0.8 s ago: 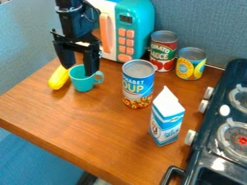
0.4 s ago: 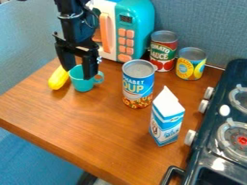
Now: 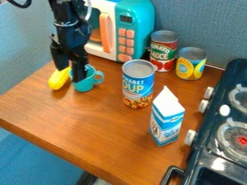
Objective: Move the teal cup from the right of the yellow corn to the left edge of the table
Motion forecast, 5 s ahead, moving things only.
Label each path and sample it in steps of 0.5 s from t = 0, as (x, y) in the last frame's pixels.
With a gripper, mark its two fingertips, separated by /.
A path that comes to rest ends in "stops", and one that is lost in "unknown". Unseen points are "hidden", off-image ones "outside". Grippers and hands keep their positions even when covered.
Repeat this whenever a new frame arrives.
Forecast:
teal cup: (84, 78) (84, 78) (82, 78) (79, 79) (78, 79) (77, 79) (62, 87) (46, 94) (37, 96) (29, 98) (24, 100)
black robot gripper: (63, 69)/(78, 81) (71, 68)/(83, 79) (74, 72)/(85, 83) (75, 78)/(87, 89) (77, 82)/(85, 89) (78, 84)/(82, 88) (64, 92)/(68, 95) (47, 98)/(53, 101) (36, 97)/(47, 101) (25, 96)/(40, 100) (14, 88)/(36, 93)

